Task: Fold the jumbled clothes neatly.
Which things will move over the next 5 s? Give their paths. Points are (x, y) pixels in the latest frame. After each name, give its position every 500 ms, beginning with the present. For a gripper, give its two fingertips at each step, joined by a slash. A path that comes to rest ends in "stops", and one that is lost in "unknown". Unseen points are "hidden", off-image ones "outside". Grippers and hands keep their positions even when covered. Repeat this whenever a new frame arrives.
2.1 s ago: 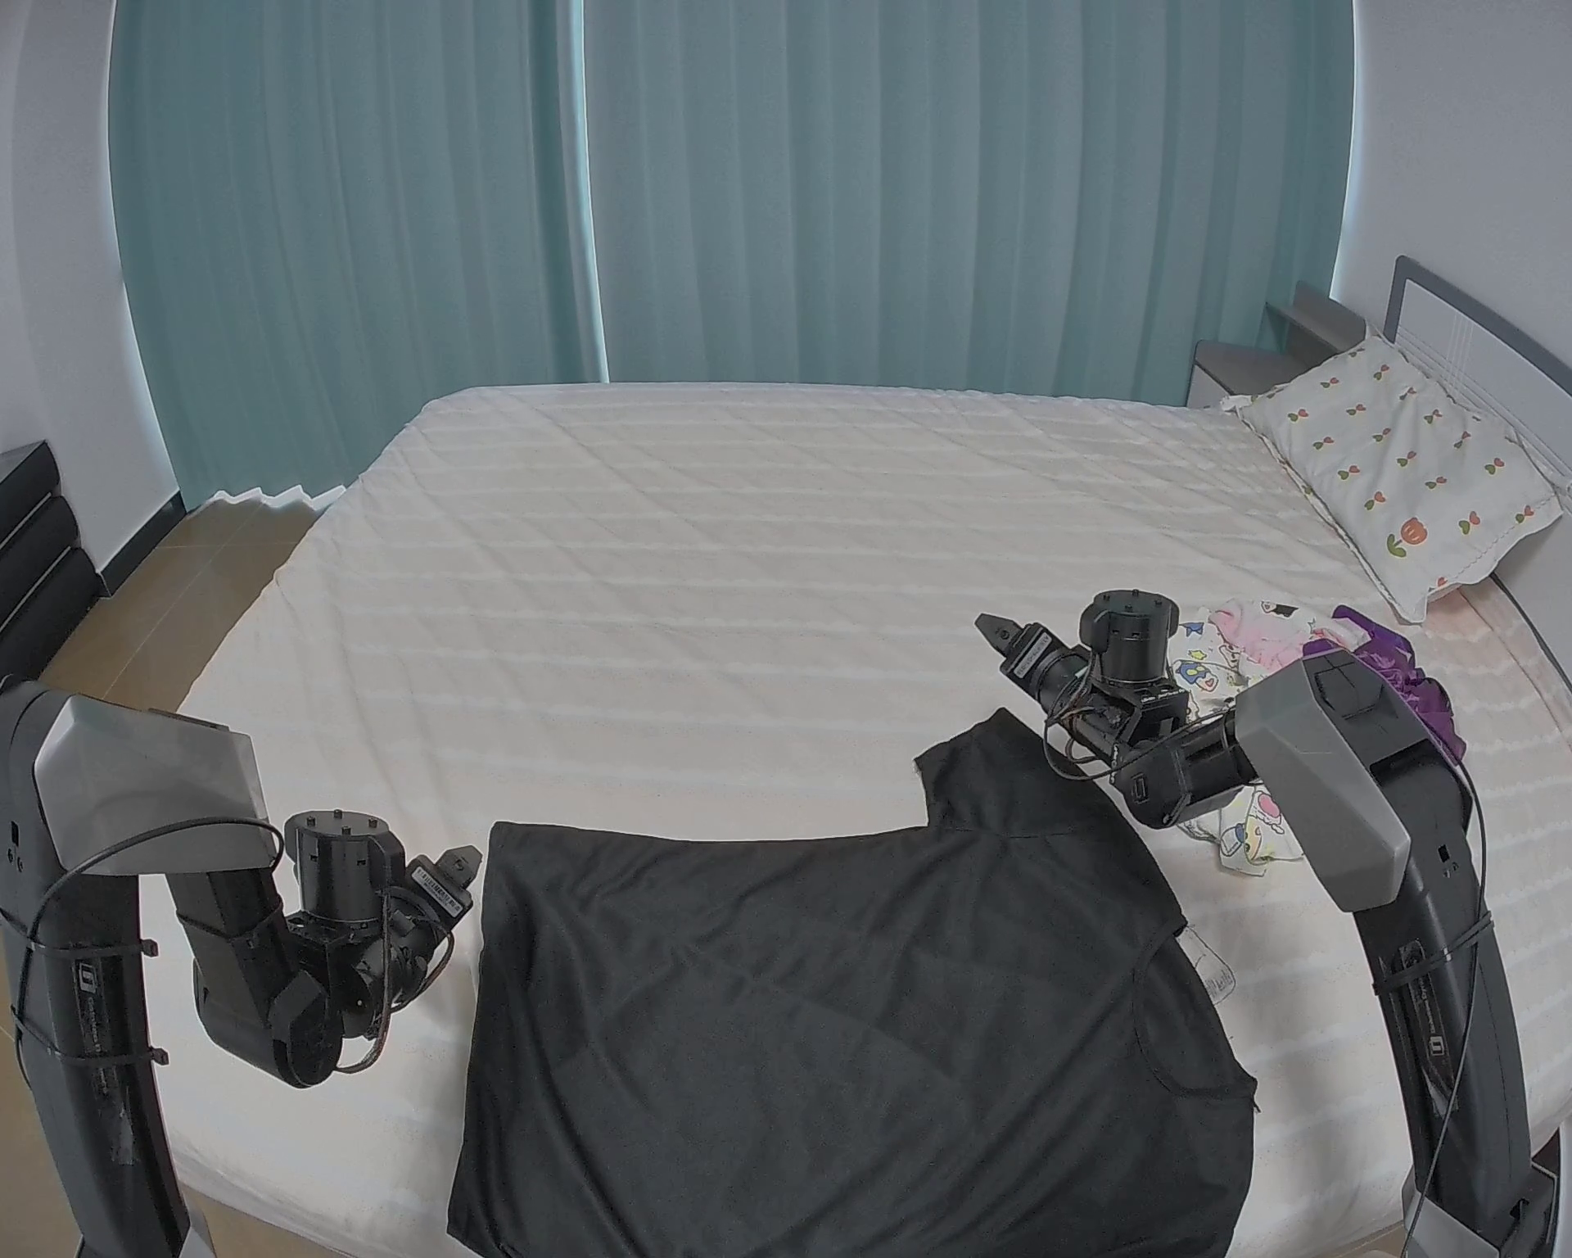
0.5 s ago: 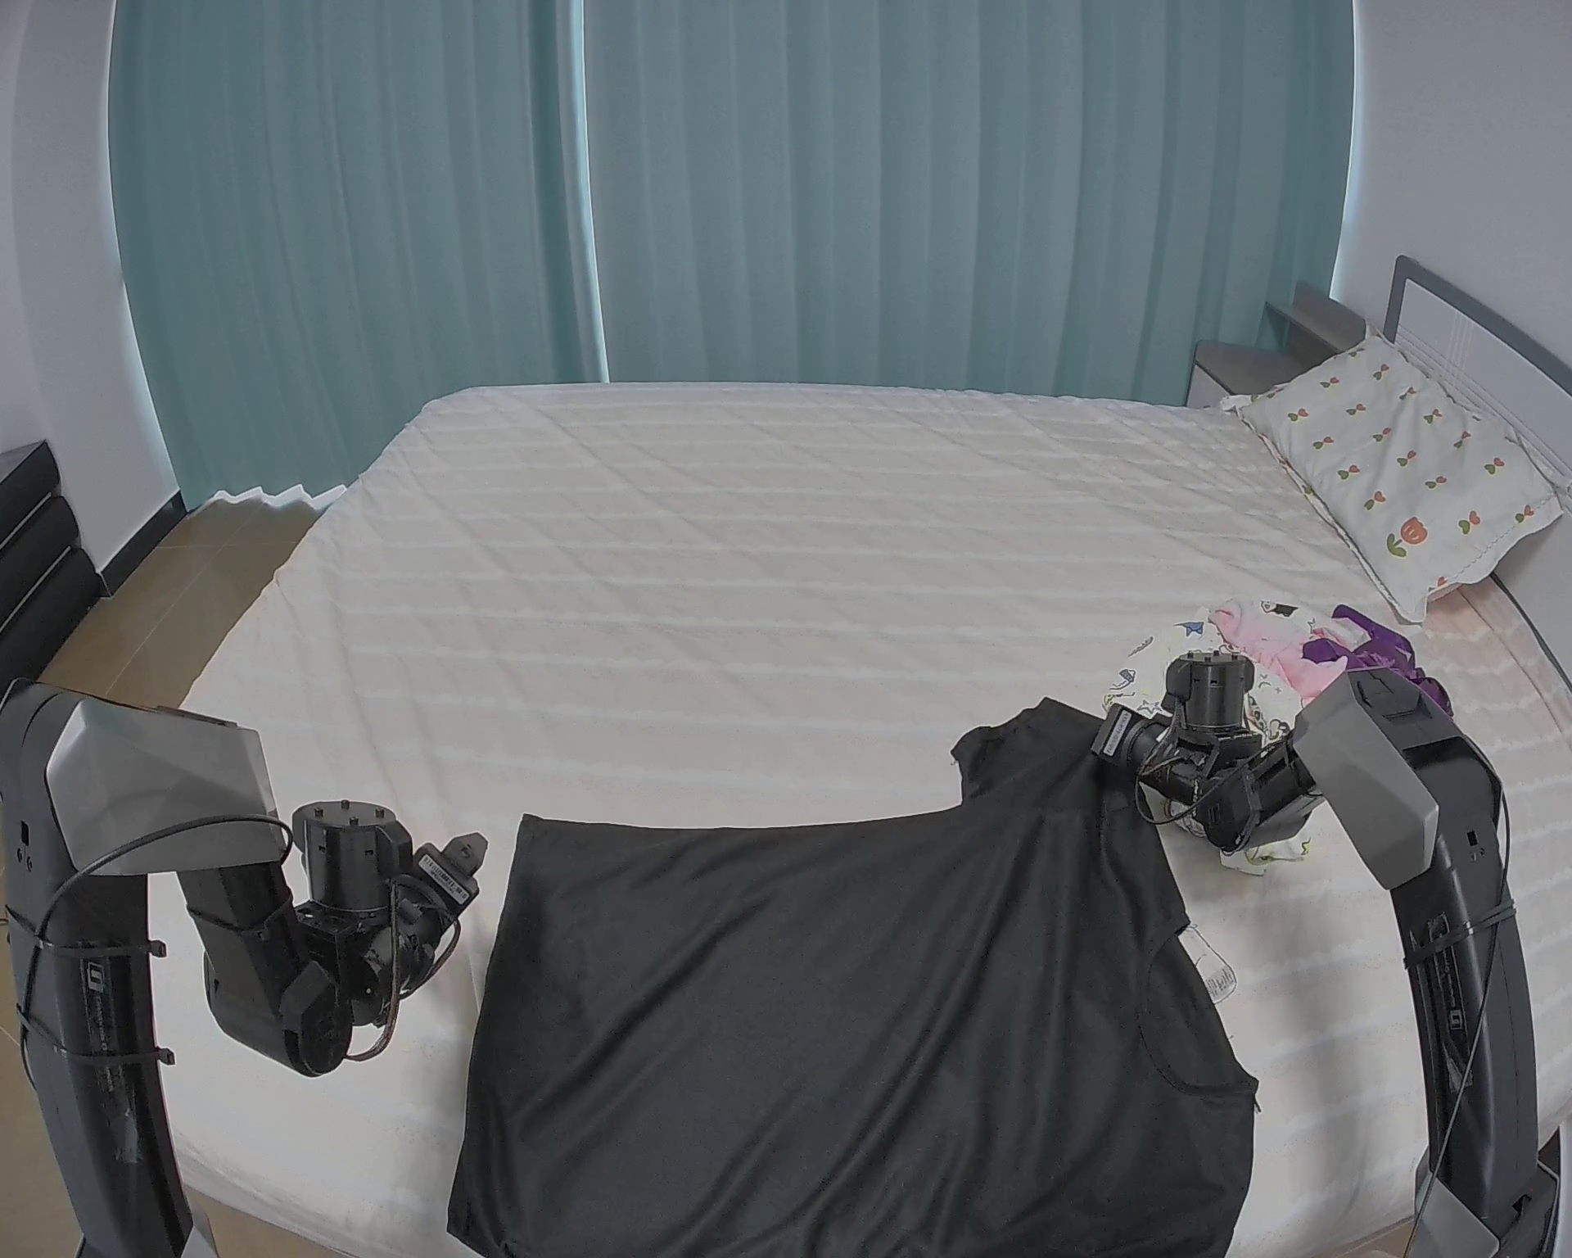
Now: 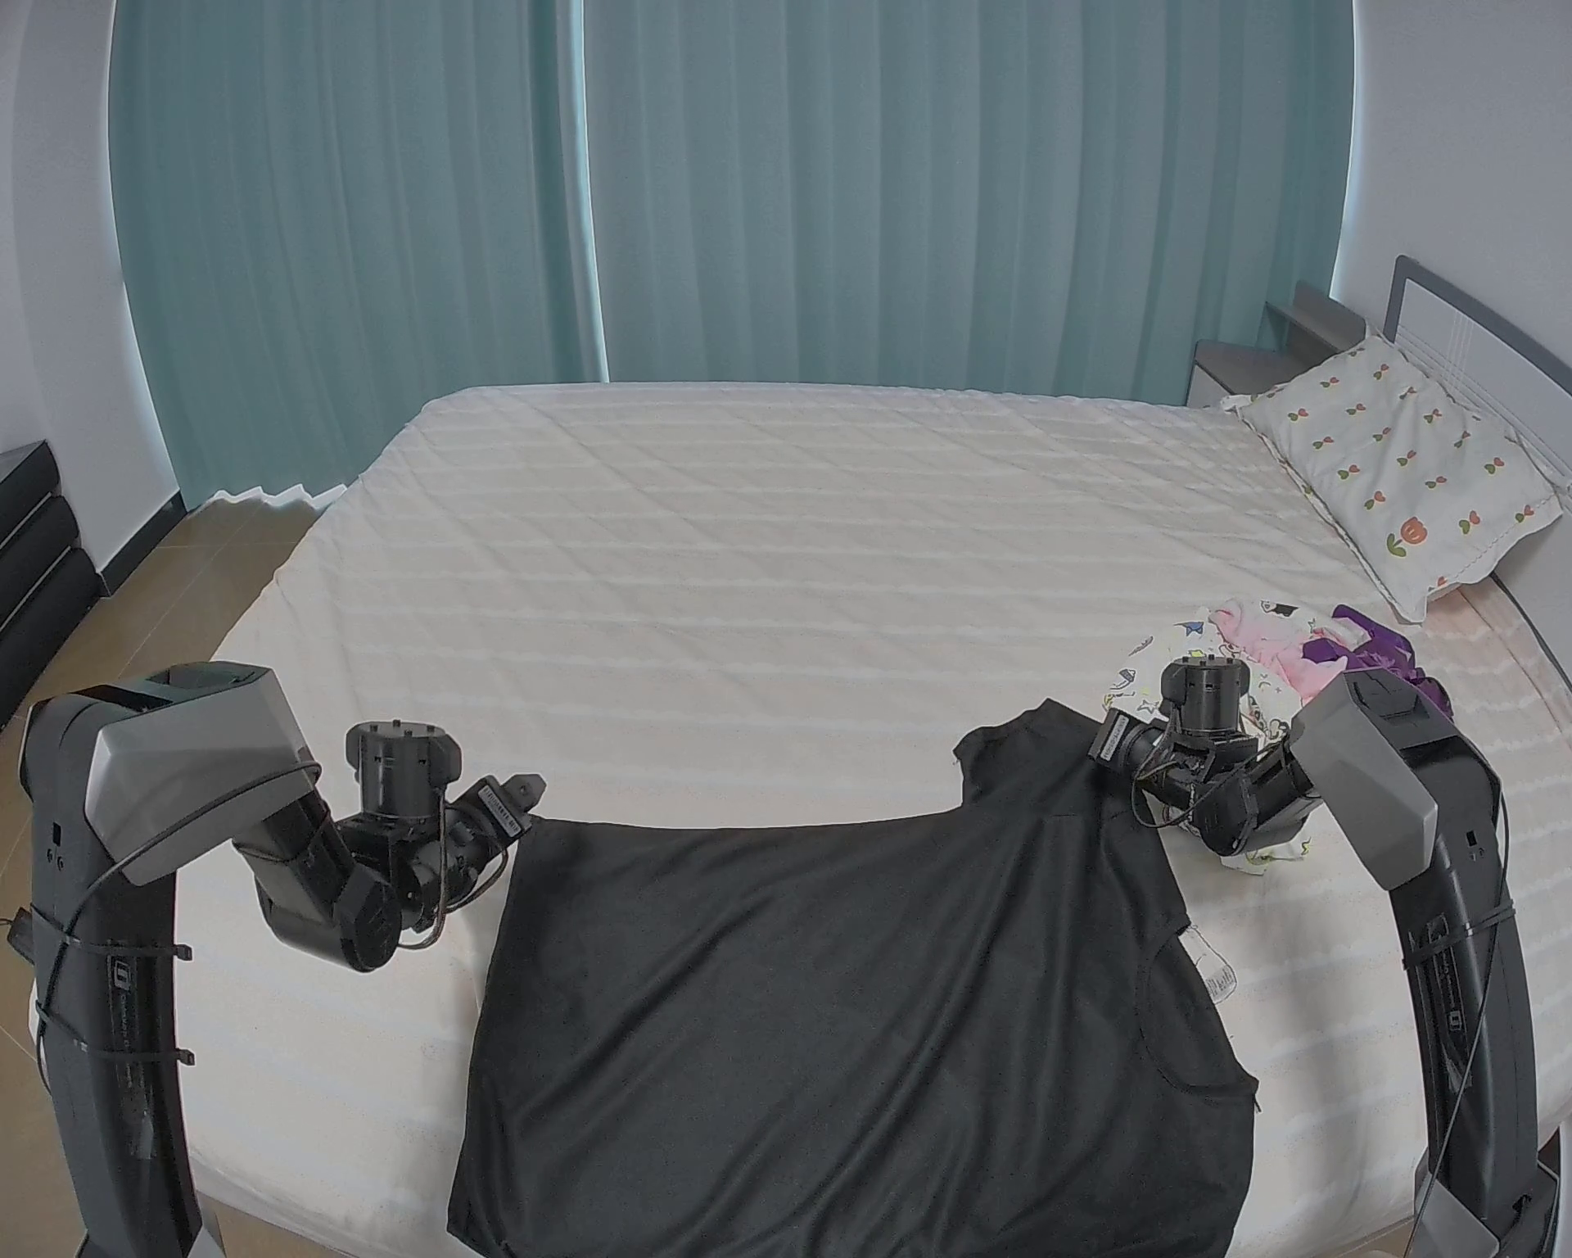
robot's left gripper: (463, 847)/(537, 787) (501, 843)/(581, 801) (532, 800)/(539, 796) (506, 763)/(510, 761) (501, 827)/(579, 785) (551, 820)/(559, 816) (516, 758)/(521, 756) (498, 760)/(522, 746) (460, 796)/(536, 750) (397, 846)/(474, 796) (377, 955)/(456, 900)
robot's right gripper: (1106, 734)/(1110, 736) (1109, 741)/(1113, 743) (1111, 733)/(1115, 735) (1121, 706)/(1125, 708) (1112, 719)/(1116, 721) (1112, 721)/(1116, 723) (1119, 690)/(1122, 692) (1119, 697)/(1123, 699) (1098, 706)/(1164, 745) (1134, 723)/(1199, 765) (1186, 769)/(1248, 822)

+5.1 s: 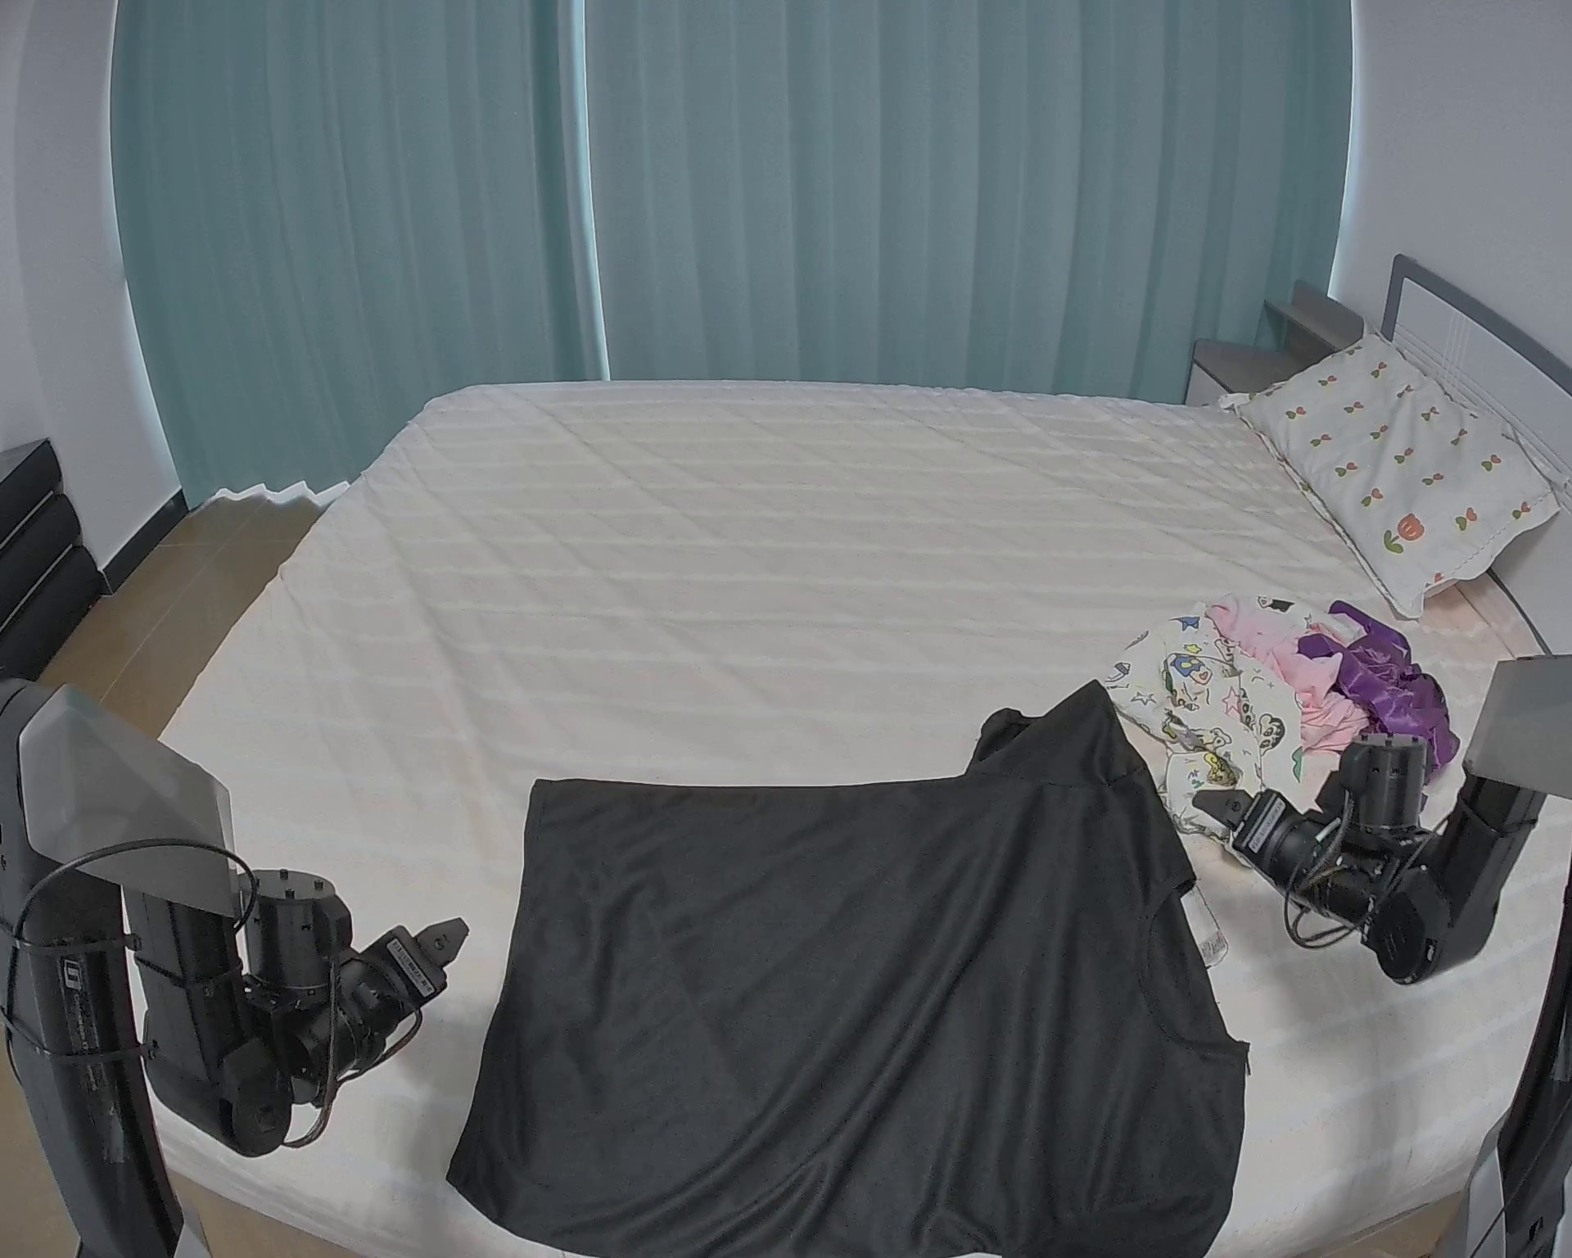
black T-shirt: (875, 1007) (879, 934) (881, 897) (882, 882) (878, 885) (875, 887) (873, 882) (871, 872) stops
robot's left gripper: (381, 980)/(459, 924) (418, 1053)/(492, 993) (444, 1051)/(521, 993) (473, 1021)/(502, 1003) (451, 1067)/(455, 1064) (436, 1066)/(440, 1064) (439, 1057)/(443, 1054) stops
robot's right gripper: (1200, 795)/(1259, 851) (1245, 863)/(1290, 936) (1230, 905)/(1276, 975) (1222, 921)/(1269, 990) (1188, 965)/(1249, 1013) (1154, 970)/(1218, 1007) (1188, 944)/(1191, 946) (1190, 885)/(1193, 887) (1170, 855)/(1228, 889) (1152, 983)/(1213, 1012) (1086, 1089)/(1169, 1100)

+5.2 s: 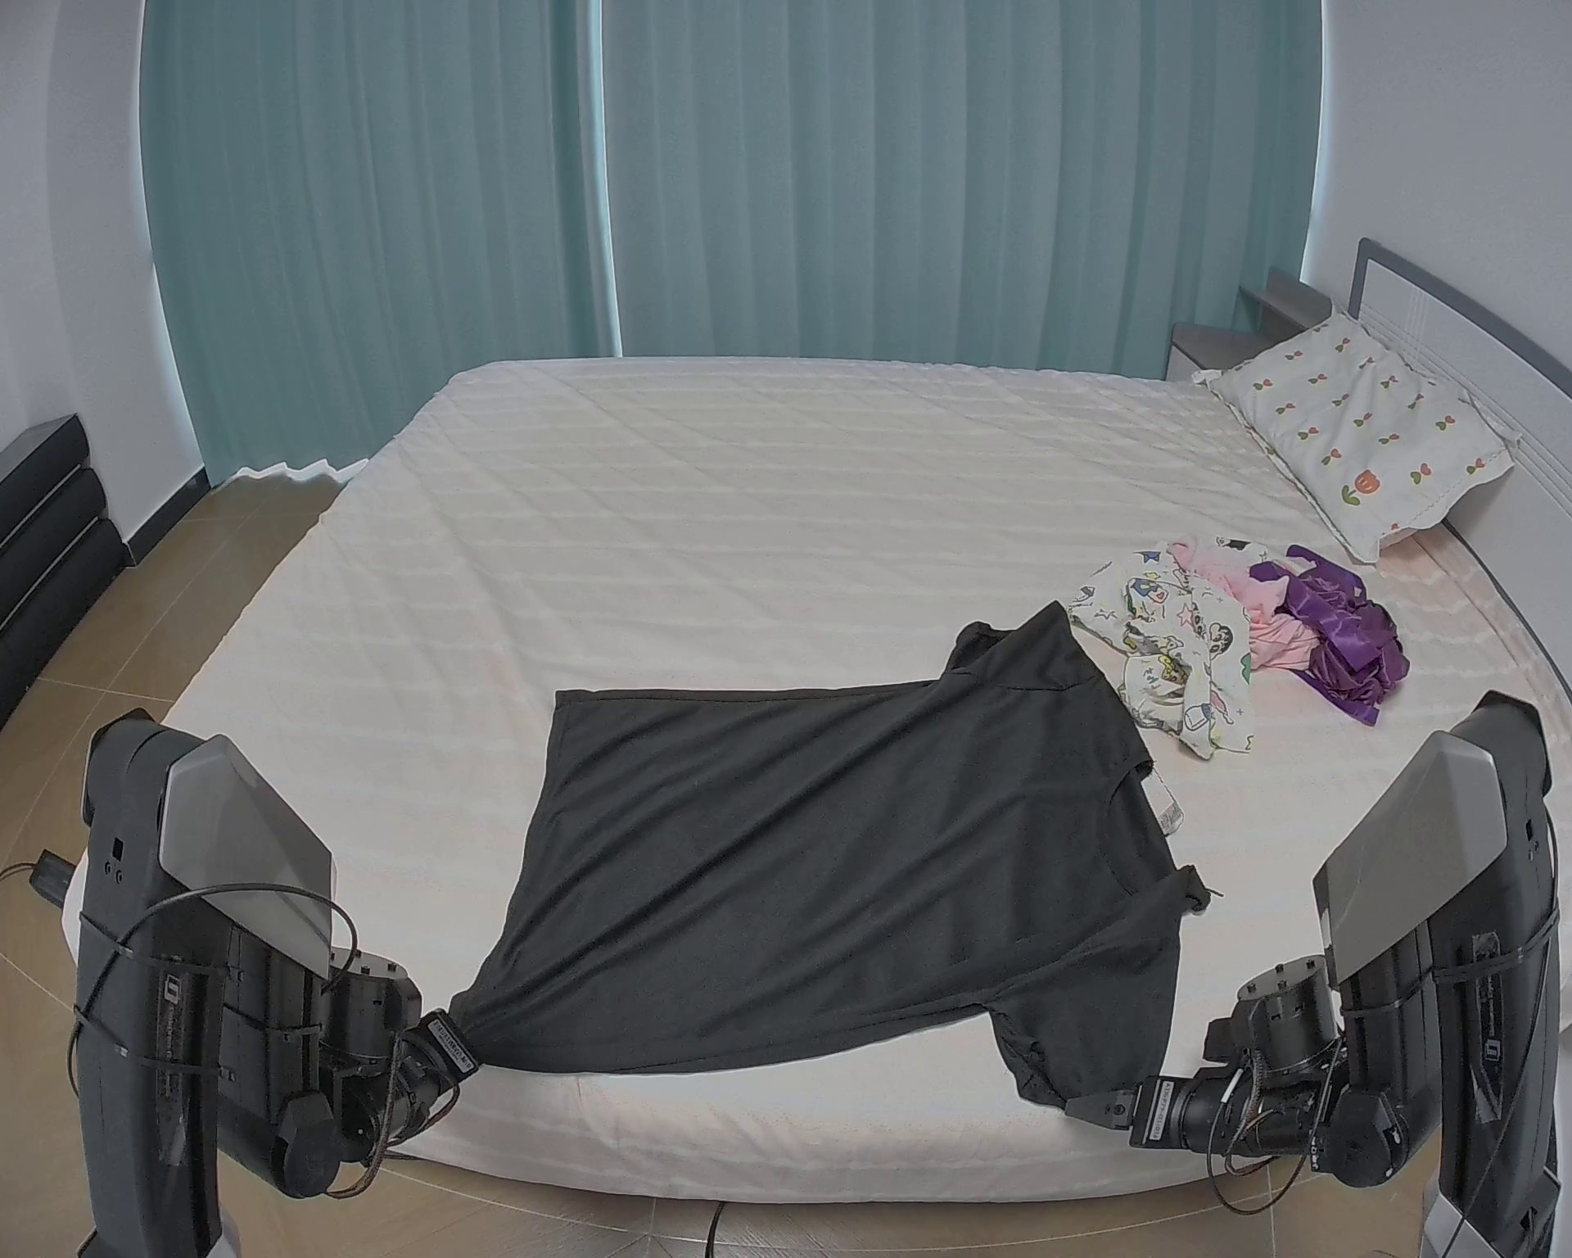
black T-shirt: (869, 867) (869, 867) (869, 866) (868, 860) (870, 839) (870, 834) (866, 847) (861, 862) (856, 877) stops
robot's left gripper: (444, 1047)/(448, 1044) (444, 1047)/(448, 1044) (443, 1046)/(448, 1043) (436, 1024)/(441, 1022) (416, 933)/(421, 929) (396, 935)/(402, 933) (417, 980)/(422, 978) (423, 1031)/(428, 1030) (430, 1077)/(436, 1076) (434, 1080)/(440, 1079) (431, 1092)/(437, 1091)
robot's right gripper: (1074, 1105)/(1160, 1113) (1092, 1110)/(1144, 1114) (1143, 1095)/(1148, 1096) (1195, 1042)/(1199, 1043) (1252, 930)/(1255, 932) (1278, 929)/(1281, 931) (1284, 979)/(1287, 980) (1283, 999)/(1286, 1000) (1280, 1018)/(1284, 1019) (1279, 1030)/(1282, 1030) (1276, 1045)/(1280, 1045)

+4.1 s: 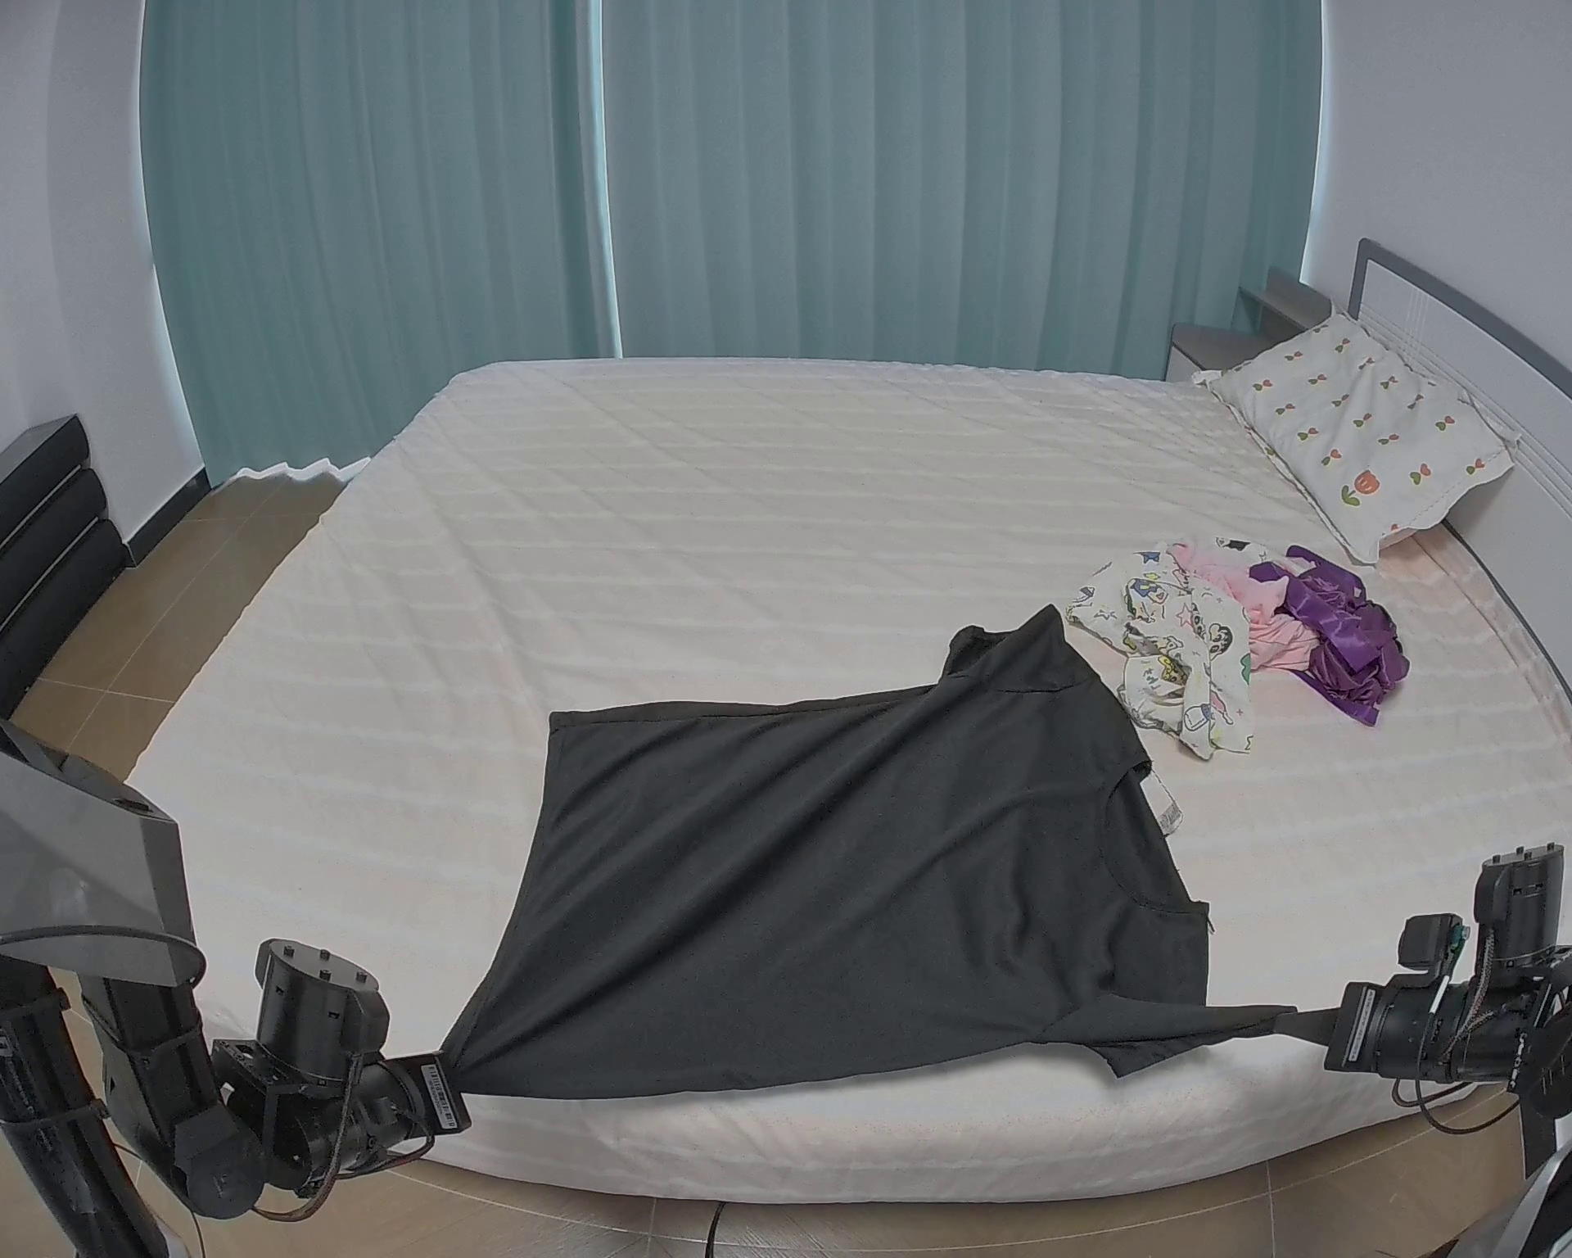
robot's left gripper: (433, 1076)/(439, 1075) (433, 1082)/(439, 1081) (430, 1093)/(436, 1092) (425, 1109)/(432, 1108) (431, 1078)/(437, 1077) (428, 1030)/(434, 1029) (434, 991)/(439, 989) (434, 910)/(440, 908) (421, 917)/(427, 915) (407, 987)/(413, 985) (427, 929)/(433, 927)
robot's right gripper: (1280, 1019)/(1284, 1020) (1278, 1034)/(1282, 1035) (1276, 1047)/(1280, 1047) (1278, 1059)/(1282, 1059) (1282, 1042)/(1286, 1042) (1286, 1004)/(1289, 1004) (1289, 963)/(1292, 963) (1287, 890)/(1291, 891) (1282, 893)/(1286, 893) (1298, 924)/(1301, 924) (1280, 889)/(1284, 890)

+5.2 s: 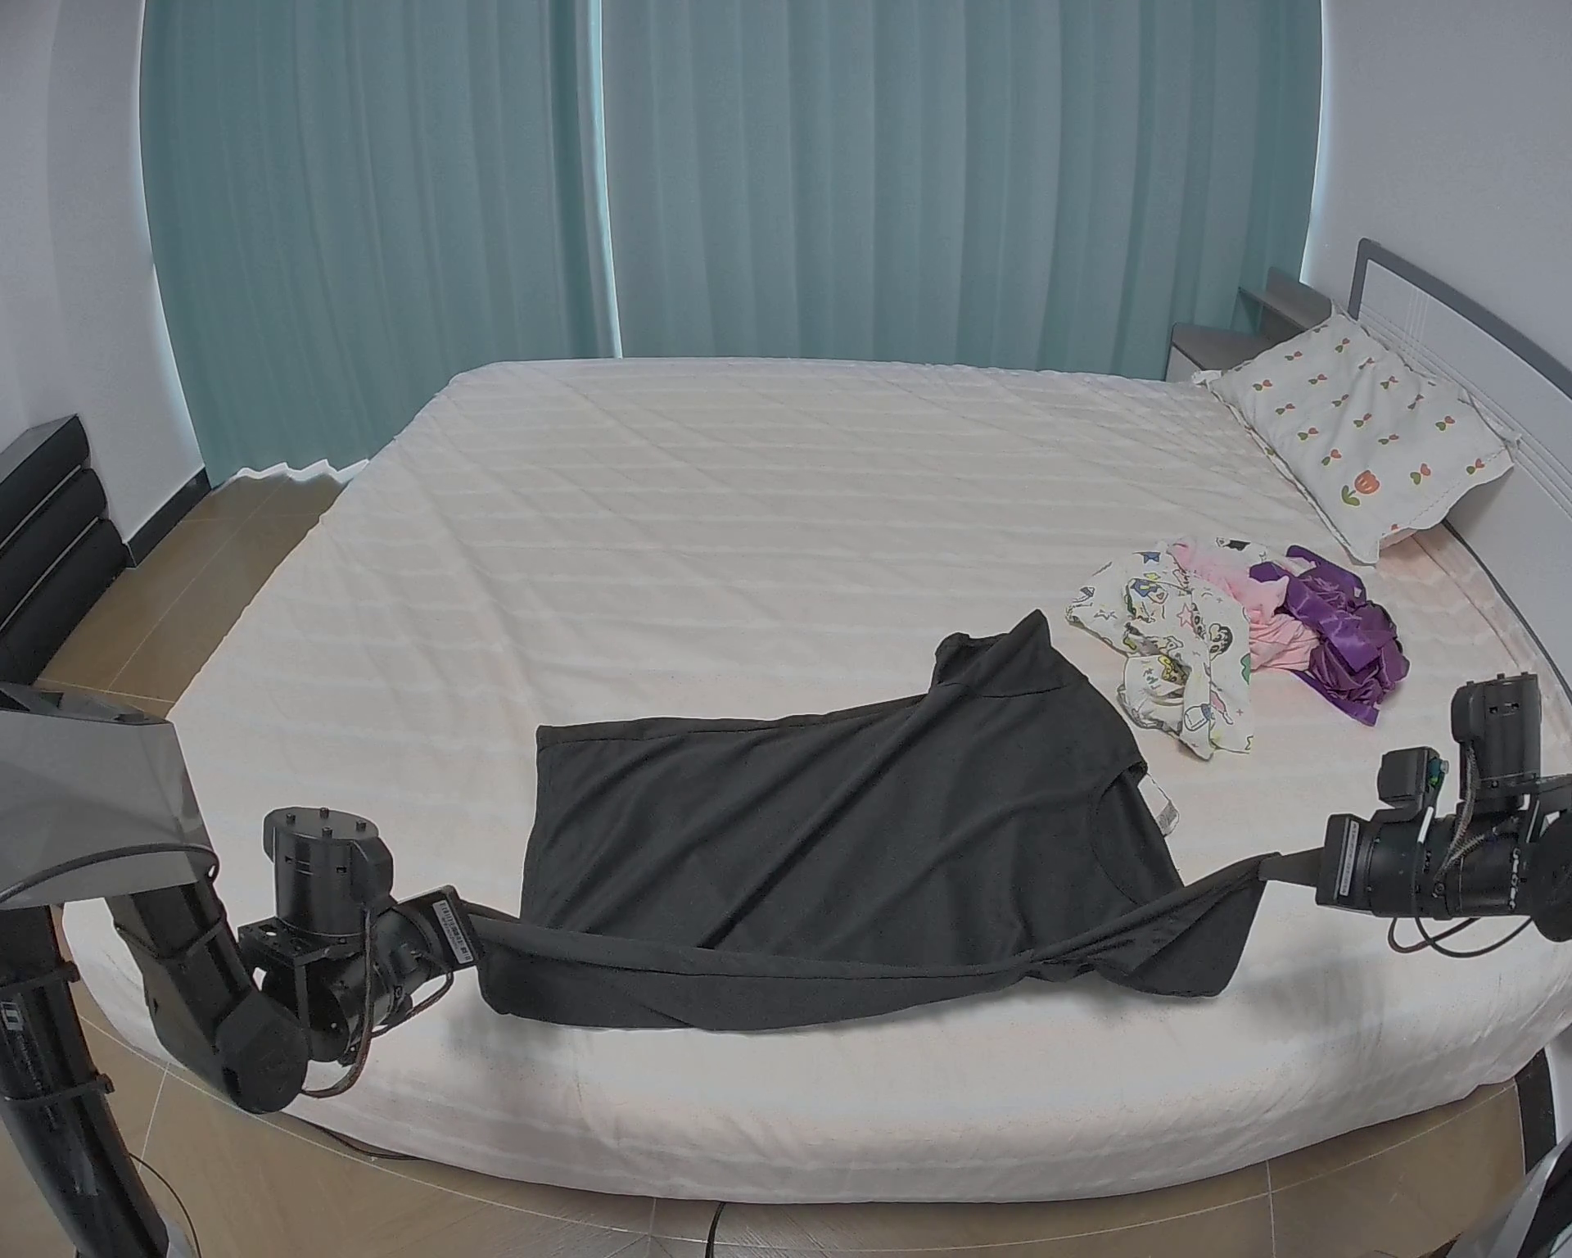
robot's left gripper: (441, 910)/(447, 908) (480, 867)/(486, 865) (506, 841)/(511, 840) (473, 858)/(559, 826) (419, 910)/(496, 853) (426, 949)/(490, 875) (427, 965)/(492, 892) (427, 967)/(492, 894) (427, 962)/(491, 890) (428, 970)/(492, 899) (428, 976)/(492, 905)
robot's right gripper: (1265, 867)/(1269, 868) (1224, 843)/(1228, 844) (1191, 808)/(1194, 810) (1135, 788)/(1191, 830) (1112, 765)/(1167, 842) (1046, 795)/(1109, 863) (1052, 820)/(1105, 875) (1096, 842)/(1099, 845) (1125, 849)/(1129, 853) (1090, 911)/(1173, 973) (1116, 856)/(1185, 925)

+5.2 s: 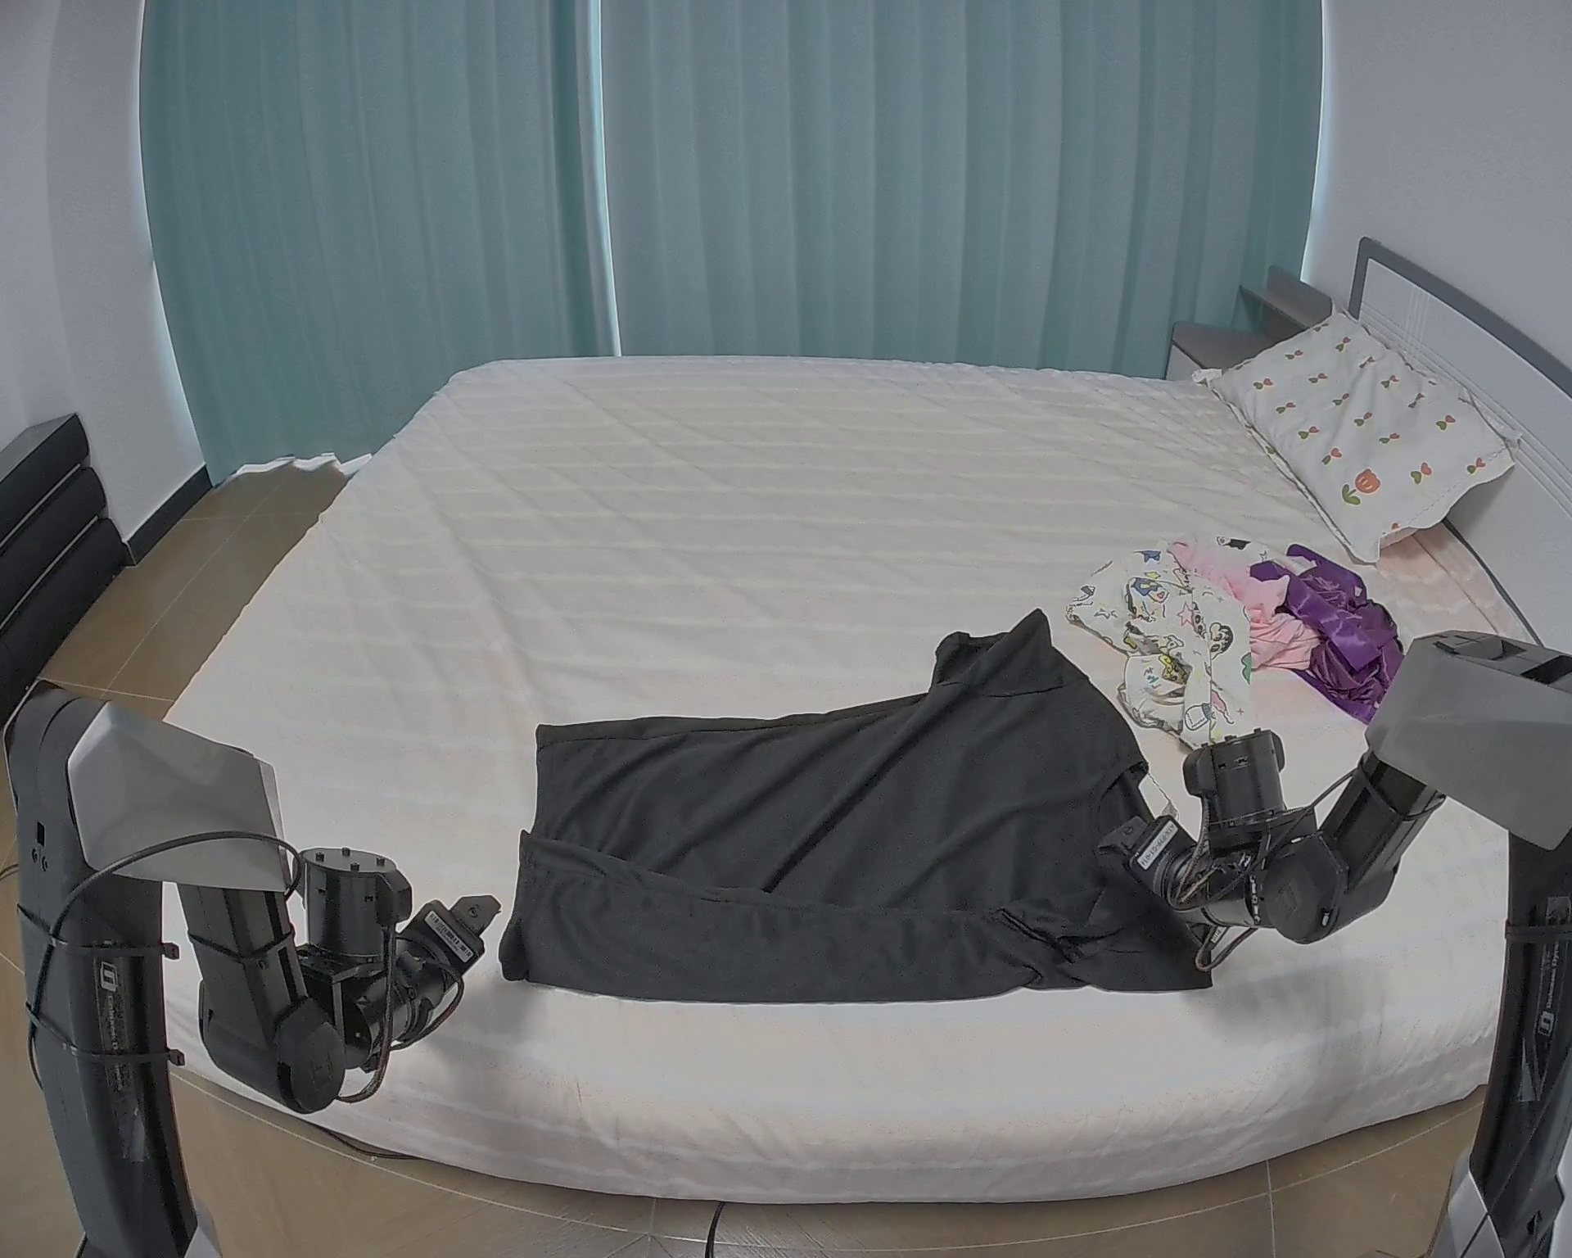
black T-shirt: (867, 843) (867, 843) (867, 843) (867, 843) (867, 843) (867, 844) (867, 845) (867, 845) (867, 851) (867, 877) (867, 904)
robot's left gripper: (428, 976)/(493, 906) (428, 976)/(493, 905) (428, 977)/(492, 906) (429, 979)/(494, 908) (429, 979)/(494, 908) (428, 979)/(493, 908) (428, 980)/(493, 909) (431, 981)/(496, 910) (431, 962)/(495, 890) (447, 950)/(510, 877) (449, 950)/(512, 878)
robot's right gripper: (1108, 845)/(1174, 915) (1135, 892)/(1139, 895) (1144, 887)/(1155, 899) (1089, 854)/(1155, 922) (1119, 889)/(1131, 900) (1144, 890)/(1147, 894) (1165, 890)/(1169, 894) (1142, 902)/(1205, 961) (1128, 875)/(1199, 943) (1136, 864)/(1202, 933) (1148, 883)/(1210, 950)

